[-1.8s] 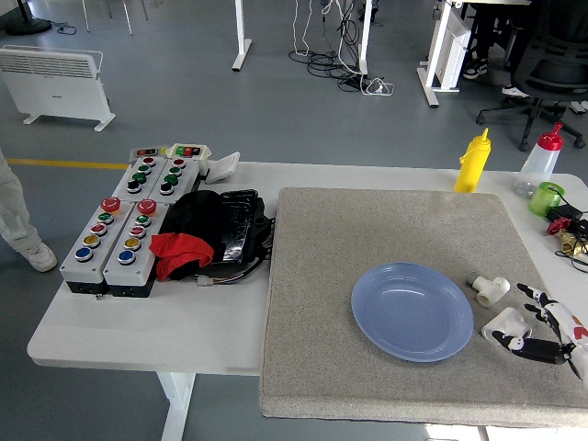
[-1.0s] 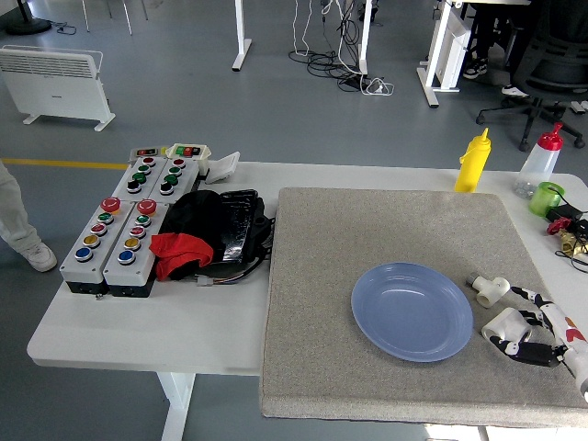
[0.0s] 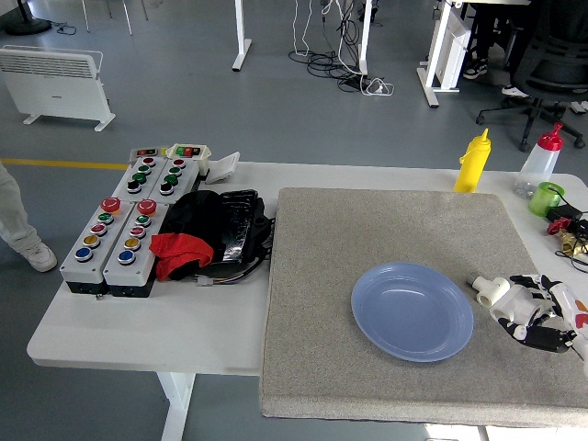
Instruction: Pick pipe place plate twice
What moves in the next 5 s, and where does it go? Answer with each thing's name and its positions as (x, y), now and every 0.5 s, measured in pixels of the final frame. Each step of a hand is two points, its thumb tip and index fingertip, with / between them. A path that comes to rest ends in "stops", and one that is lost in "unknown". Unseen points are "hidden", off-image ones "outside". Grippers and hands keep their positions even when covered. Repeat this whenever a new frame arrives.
large white pipe tee fitting: (515, 306) (468, 276) (421, 279) (413, 282) (407, 285) stops
five-fingered robot hand: (499, 320)/(511, 278) (453, 293)/(457, 247) (409, 299)/(402, 256) (417, 296)/(411, 245) (432, 285)/(429, 228) (472, 284)/(474, 229) (485, 300)/(489, 251) (485, 308)/(489, 262) (484, 303)/(487, 262) (482, 303)/(484, 272) (485, 302)/(487, 275)

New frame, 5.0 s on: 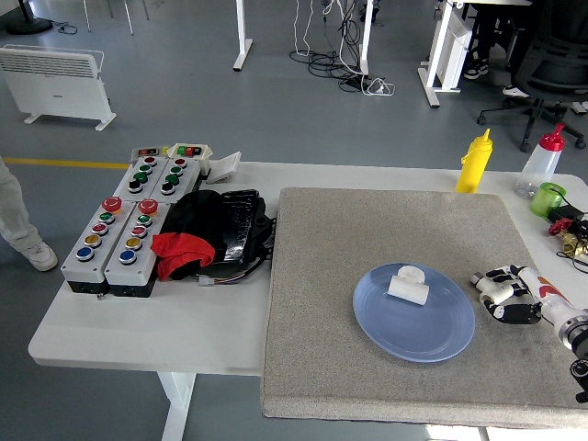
white pipe tee with metal end: (492, 290) (500, 285) (488, 262) (441, 280) (418, 319) (423, 326) stops
five-fingered robot hand: (485, 302)/(487, 275) (491, 296)/(493, 269) (481, 275)/(482, 248) (438, 297)/(433, 266) (417, 333)/(408, 304) (423, 337)/(412, 289) (429, 291)/(436, 230) (536, 216)/(561, 179) outside outside outside

